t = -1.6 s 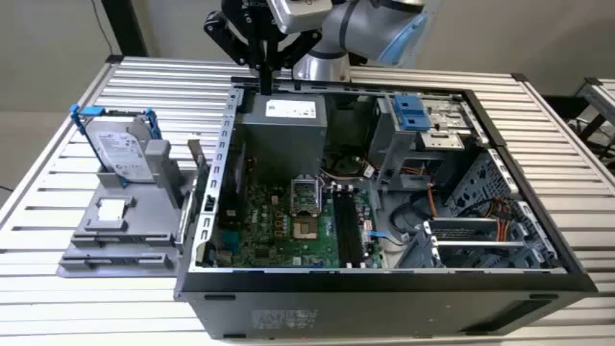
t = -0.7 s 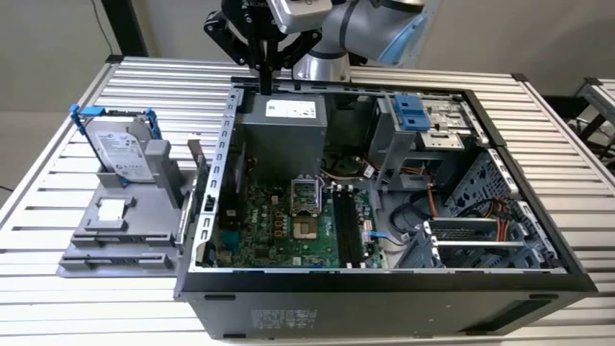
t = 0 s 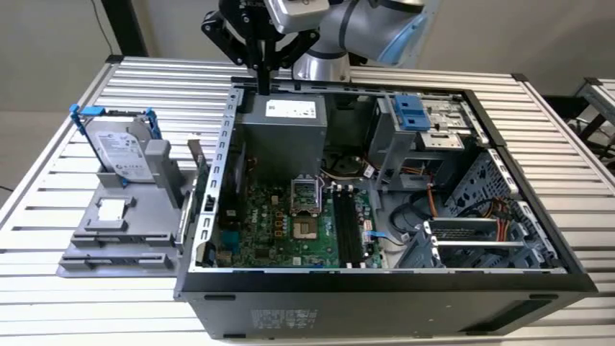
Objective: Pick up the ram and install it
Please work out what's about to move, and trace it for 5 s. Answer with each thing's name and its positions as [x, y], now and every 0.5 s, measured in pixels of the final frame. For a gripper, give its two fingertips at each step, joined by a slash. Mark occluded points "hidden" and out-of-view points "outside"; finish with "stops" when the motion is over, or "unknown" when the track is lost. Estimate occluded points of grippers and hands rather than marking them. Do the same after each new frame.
gripper: [265, 91]/[265, 91] [258, 91]/[258, 91] [250, 90]/[250, 90] [246, 90]/[246, 90] [242, 90]/[242, 90] [240, 90]/[240, 90] [239, 90]/[239, 90] [237, 90]/[237, 90] [231, 90]/[231, 90] [222, 89]/[222, 89] [217, 89]/[217, 89]

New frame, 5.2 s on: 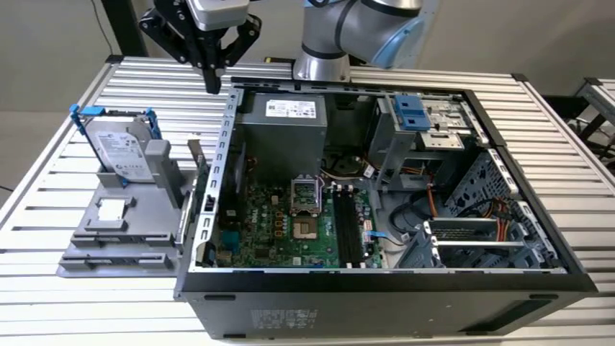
gripper: [215, 89]/[215, 89] [212, 89]/[212, 89] [208, 89]/[208, 89] [204, 89]/[204, 89] [199, 88]/[199, 88] [194, 88]/[194, 88] [187, 88]/[187, 88] [178, 88]/[178, 88] [171, 88]/[171, 88] [164, 87]/[164, 87] [157, 87]/[157, 87]

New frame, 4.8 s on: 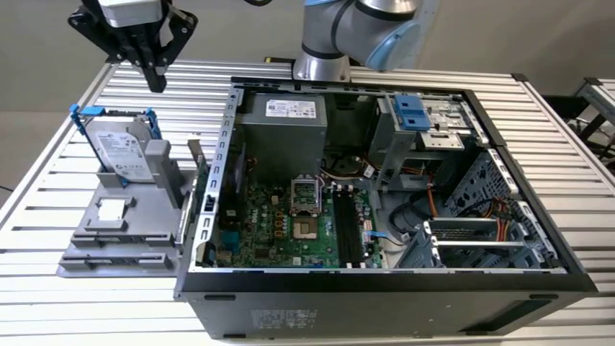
gripper: [160, 87]/[160, 87] [153, 87]/[153, 87] [149, 87]/[149, 87] [145, 87]/[145, 87] [141, 86]/[141, 86] [135, 86]/[135, 86] [127, 86]/[127, 86] [119, 86]/[119, 86] [112, 85]/[112, 85] [105, 85]/[105, 85] [98, 85]/[98, 85]

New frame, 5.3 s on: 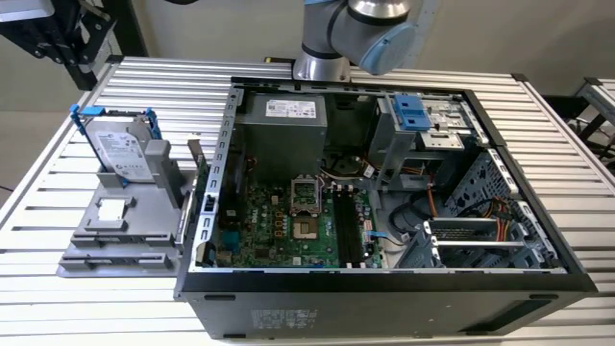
gripper: [91, 85]/[91, 85] [86, 84]/[86, 84] [85, 86]/[85, 86] [83, 89]/[83, 89] [80, 94]/[80, 94] [78, 100]/[78, 100] [75, 106]/[75, 106] [73, 112]/[73, 112] [71, 119]/[71, 119] [66, 127]/[66, 127] [58, 140]/[58, 140]

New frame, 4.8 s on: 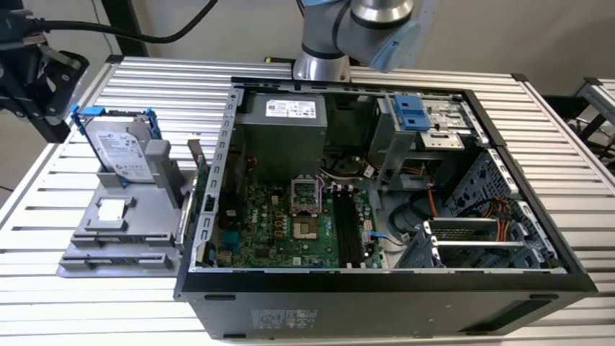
gripper: [62, 135]/[62, 135] [53, 148]/[53, 148] [48, 155]/[48, 155] stops

